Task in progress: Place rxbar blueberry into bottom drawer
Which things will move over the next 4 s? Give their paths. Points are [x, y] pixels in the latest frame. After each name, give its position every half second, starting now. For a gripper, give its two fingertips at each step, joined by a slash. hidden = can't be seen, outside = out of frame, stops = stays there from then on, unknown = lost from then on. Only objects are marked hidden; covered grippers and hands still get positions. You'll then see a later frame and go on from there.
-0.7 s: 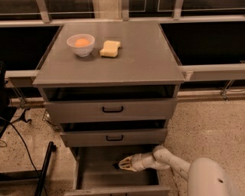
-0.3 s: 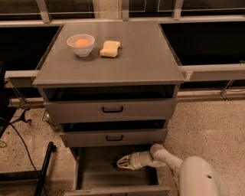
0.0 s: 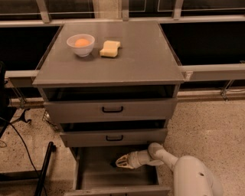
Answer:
dark blue rxbar snack bar: [116, 163] [116, 164] [117, 165] [118, 167] [119, 169] stops
white robot gripper: [116, 162]/[116, 165] [116, 163]/[117, 165] [117, 165]/[117, 167] [118, 167]/[118, 170] [119, 169]/[119, 172] [119, 171]/[120, 174] stops

